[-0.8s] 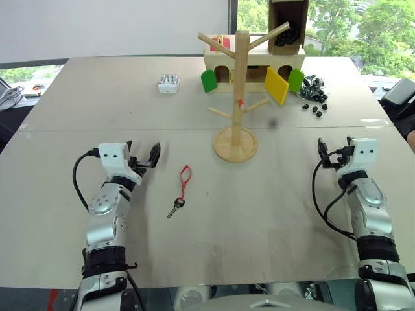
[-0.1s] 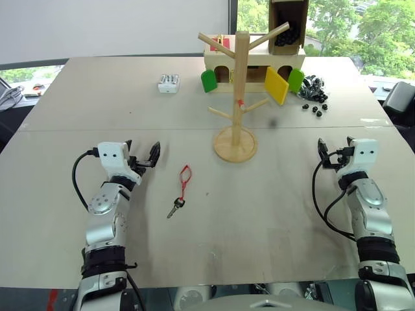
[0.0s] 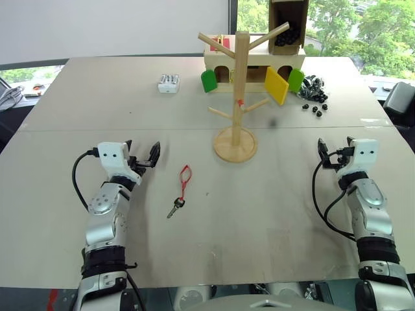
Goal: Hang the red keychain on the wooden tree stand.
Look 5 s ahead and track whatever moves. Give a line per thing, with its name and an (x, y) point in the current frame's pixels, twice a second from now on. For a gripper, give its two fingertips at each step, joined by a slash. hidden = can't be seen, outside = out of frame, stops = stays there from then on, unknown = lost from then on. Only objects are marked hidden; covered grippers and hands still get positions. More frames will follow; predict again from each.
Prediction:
key with red loop: (182, 191) (182, 191) (184, 190) (185, 190) (185, 189) (185, 189) (185, 188) (184, 187) (200, 166) (221, 136) (237, 117)
left gripper: (131, 140)/(159, 142) (141, 138)/(167, 142) (154, 143)/(180, 153) (158, 158)/(187, 166) (162, 174)/(194, 178) (168, 179)/(196, 182) (177, 179)/(193, 181) (185, 179)/(191, 180) (203, 160)/(207, 163) (224, 132)/(228, 134) (239, 114)/(243, 117)
right gripper: (320, 138)/(348, 136) (288, 209)/(296, 179) (287, 218)/(290, 185) (285, 216)/(289, 184) (283, 214)/(288, 183) (284, 211)/(289, 180) (286, 207)/(293, 176) (289, 202)/(296, 172) (306, 176)/(315, 145) (320, 154)/(329, 120) (327, 142)/(336, 106)

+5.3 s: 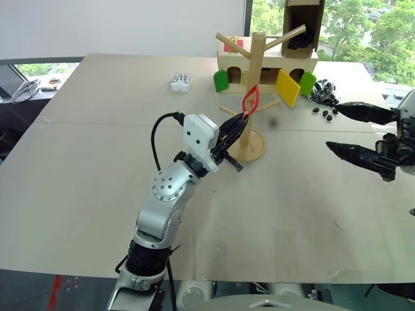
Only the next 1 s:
left gripper: (244, 113)/(248, 116) (249, 119)/(252, 122) (236, 106)/(255, 123)

